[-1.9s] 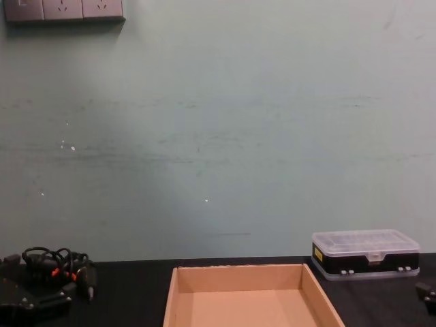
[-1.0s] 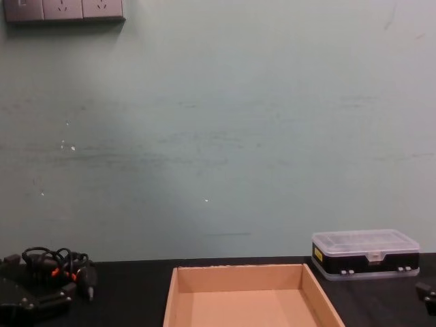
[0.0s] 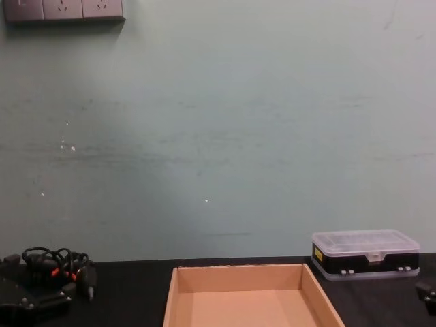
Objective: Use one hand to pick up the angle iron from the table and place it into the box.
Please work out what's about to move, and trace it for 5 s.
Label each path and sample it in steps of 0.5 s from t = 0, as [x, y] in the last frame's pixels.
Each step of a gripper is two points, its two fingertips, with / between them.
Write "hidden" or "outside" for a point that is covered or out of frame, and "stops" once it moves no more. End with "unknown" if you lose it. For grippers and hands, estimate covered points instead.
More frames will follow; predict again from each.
robot's right gripper: [422, 291]/outside [419, 289]/outside [420, 266]/outside [419, 293]/outside outside/[431, 317] outside outside outside outside outside outside

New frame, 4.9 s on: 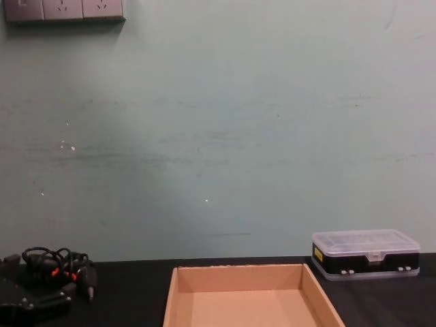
silver metal angle bracket: hidden hidden hidden hidden hidden hidden [339, 267] [312, 266] [298, 282] [297, 298] [297, 314]
robot's right gripper: outside outside outside outside outside outside/[358, 316] [336, 258]/[351, 241] [302, 259]/[319, 246] [283, 281]/[301, 270] [278, 300]/[296, 289] [281, 315]/[299, 303]

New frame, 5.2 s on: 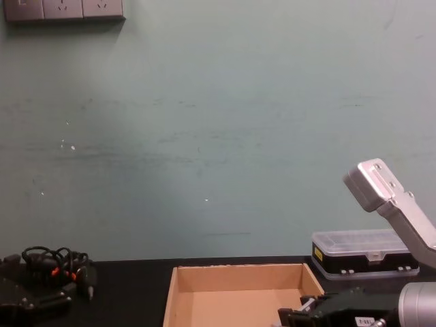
robot's right gripper: [283, 317]/[301, 305] [278, 317]/[312, 296] [291, 282]/[332, 260] [319, 295]/[359, 266] outside outside outside outside outside outside outside

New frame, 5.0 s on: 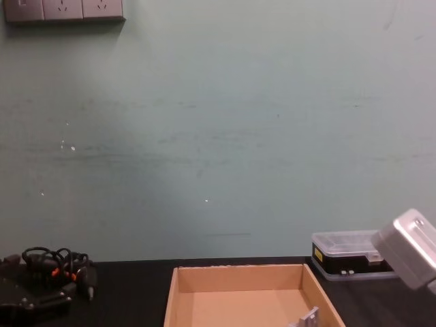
silver ribbed angle bracket: hidden [323, 326] [300, 285] [282, 292] [263, 299] [250, 307] [259, 325] hidden [261, 326] stops
robot's right gripper: outside outside [284, 285]/[305, 271] [253, 285]/[274, 272] [236, 296]/[256, 284] [233, 309]/[253, 296] [241, 320]/[262, 306] [236, 320]/[276, 295] [249, 303]/[292, 276] [279, 318]/[315, 281] outside

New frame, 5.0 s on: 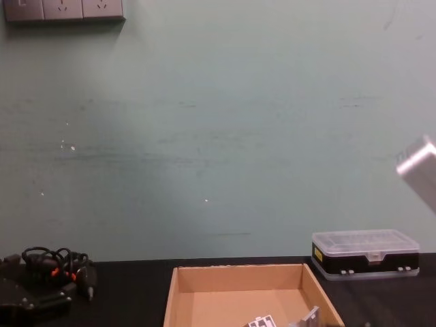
silver metal angle bracket: hidden hidden hidden hidden hidden hidden hidden hidden hidden [262, 276] [239, 285]
robot's right gripper: outside outside outside outside outside outside outside outside outside [251, 284]/[268, 265] [231, 281]/[250, 267]

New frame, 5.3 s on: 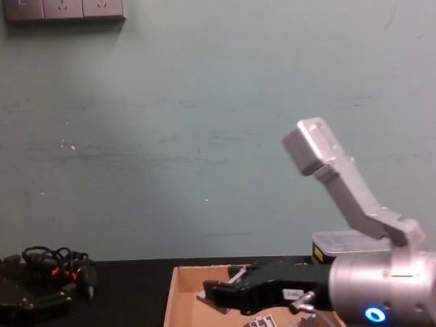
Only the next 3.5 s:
silver metal angle bracket: [222, 292] [217, 307] [213, 321] [214, 326] stops
robot's right gripper: [209, 289]/[229, 276] [195, 311]/[216, 297] [197, 320]/[218, 307] outside/[228, 306] [211, 285]/[257, 260] [303, 244]/[352, 224] [377, 264]/[429, 246] [376, 263]/[428, 245]

